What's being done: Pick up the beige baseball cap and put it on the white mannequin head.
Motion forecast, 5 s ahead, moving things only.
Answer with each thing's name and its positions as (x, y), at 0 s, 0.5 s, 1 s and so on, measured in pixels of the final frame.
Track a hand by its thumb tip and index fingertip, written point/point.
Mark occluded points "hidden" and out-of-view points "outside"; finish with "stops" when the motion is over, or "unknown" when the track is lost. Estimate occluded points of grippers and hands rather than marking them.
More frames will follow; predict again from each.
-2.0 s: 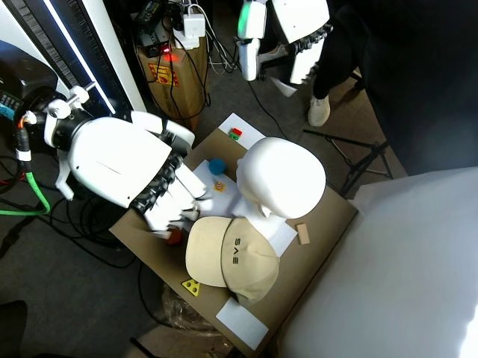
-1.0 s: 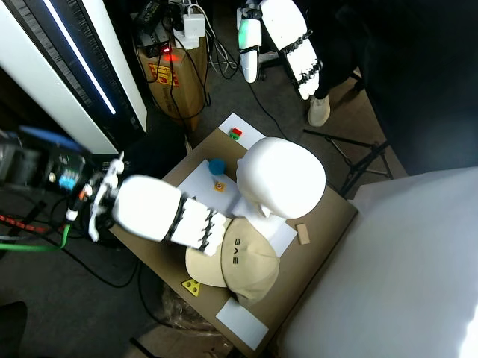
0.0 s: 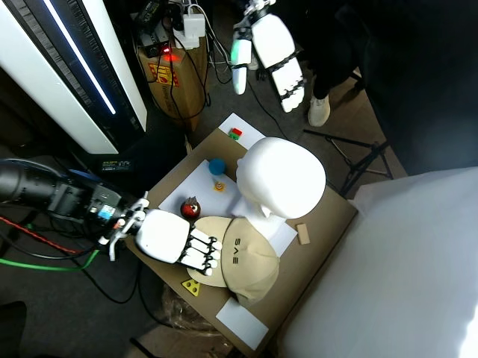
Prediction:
beige baseball cap: (233, 258) (234, 259) (236, 260) (237, 260) (237, 260) (236, 264) (235, 268) (249, 269) (293, 266) (325, 251) (317, 207)
left robot hand: (193, 235)/(220, 245) (210, 233)/(238, 240) (217, 241)/(245, 249) (219, 241)/(247, 249) (221, 242)/(239, 247) (224, 248)/(237, 251) (228, 256)/(244, 260) (247, 247)/(267, 251) (287, 226)/(307, 233) (323, 192)/(343, 201) (310, 145)/(326, 150)
right robot hand: (240, 92)/(287, 110) (246, 102)/(295, 113) (244, 108)/(295, 125) (241, 107)/(291, 125) (240, 107)/(289, 125) (240, 106)/(290, 124) (240, 105)/(289, 123) (241, 104)/(291, 123) (246, 106)/(294, 124) (250, 107)/(297, 125) (251, 104)/(299, 125)

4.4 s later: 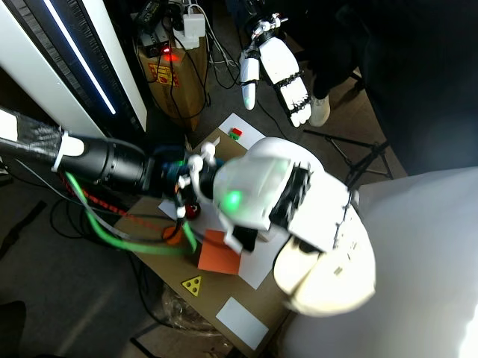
beige baseball cap: (326, 260) (318, 216) (306, 179) (288, 174) (280, 170) (278, 169) (274, 169) (271, 167) stops
left robot hand: (326, 201)/(347, 211) (313, 155)/(329, 160) (293, 119)/(305, 121) (266, 120)/(275, 123) (253, 118)/(262, 120) (250, 121)/(259, 123) (245, 123)/(254, 125) (240, 124)/(249, 125) (236, 124)/(254, 128) (220, 124)/(248, 127) (203, 124)/(234, 129)

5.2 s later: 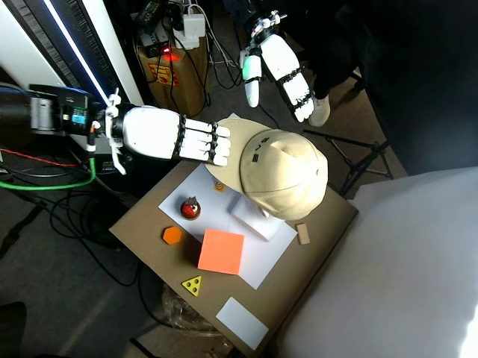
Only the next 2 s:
left robot hand: (198, 124)/(229, 132) (190, 133)/(244, 168) (189, 134)/(238, 170) (195, 150)/(212, 165) (194, 151)/(208, 164)
right robot hand: (253, 105)/(300, 121) (258, 101)/(308, 115) (267, 83)/(309, 96) (245, 80)/(257, 79) (248, 80)/(260, 74)

